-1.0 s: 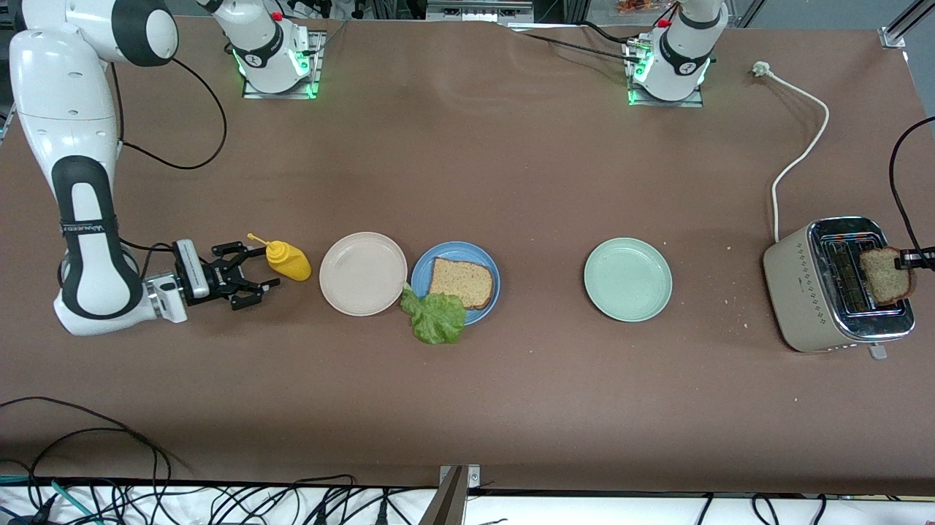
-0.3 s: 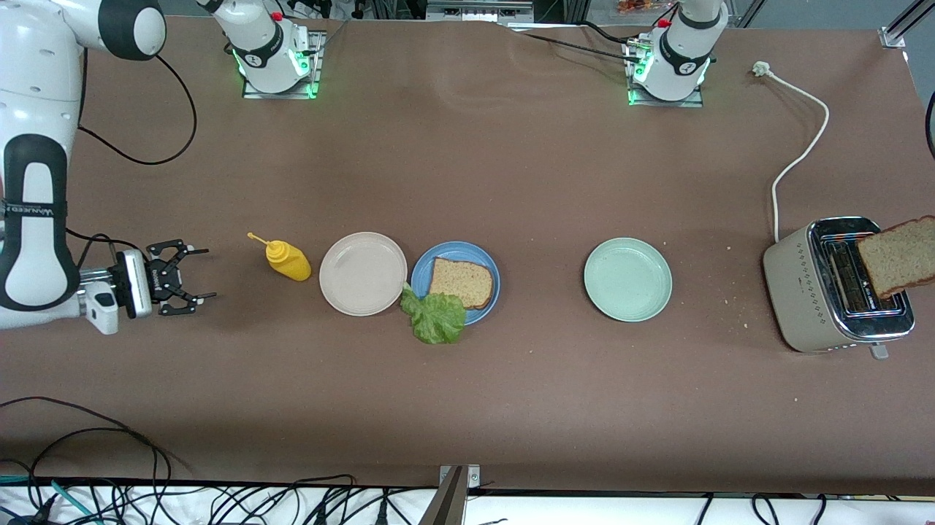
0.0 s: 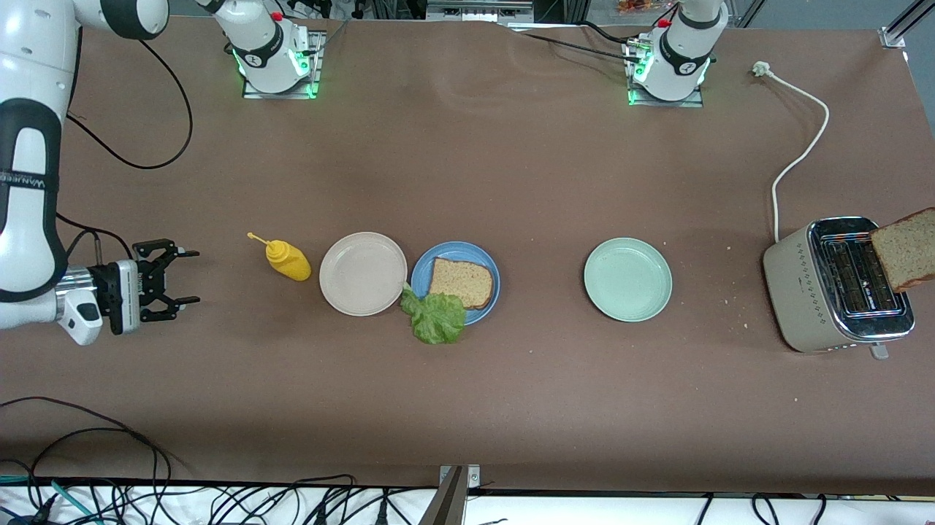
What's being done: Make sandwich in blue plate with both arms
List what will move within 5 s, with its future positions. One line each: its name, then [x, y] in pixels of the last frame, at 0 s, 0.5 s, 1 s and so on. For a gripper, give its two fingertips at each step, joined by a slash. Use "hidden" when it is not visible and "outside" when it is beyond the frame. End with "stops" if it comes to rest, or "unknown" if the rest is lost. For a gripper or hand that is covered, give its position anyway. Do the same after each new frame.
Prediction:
toasted bread slice: [912, 249] [854, 257] [735, 269] [619, 279] [506, 285] [455, 289] [439, 292] [435, 294] [451, 291] [457, 288] [457, 287]
robot's left gripper: outside [899, 232]/[904, 233] [766, 250]/[770, 251] [653, 269]/[656, 270] [524, 271]/[527, 271] [463, 274]/[465, 274] [453, 274]/[456, 274] [452, 277]/[455, 276] [474, 281]/[480, 280] [475, 278]/[503, 272] [527, 297]/[561, 291]
robot's right gripper: [198, 296]/[198, 254] [174, 291]/[190, 256] [127, 243]/[165, 219] [139, 199]/[189, 198] [122, 185]/[169, 189] [96, 188]/[147, 193] [58, 177]/[115, 182] [49, 171]/[108, 177] [50, 171]/[108, 177] [54, 171]/[112, 177] [59, 172]/[118, 177]

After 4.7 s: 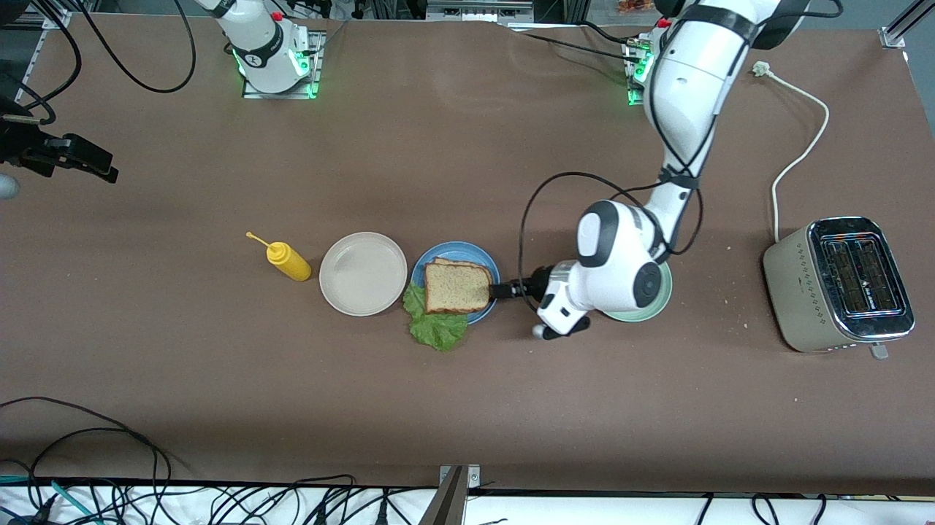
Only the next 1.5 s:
robot's left gripper: [489, 286]/[521, 279] [558, 292]/[596, 289] [671, 287]/[718, 284] [747, 223]/[806, 218]

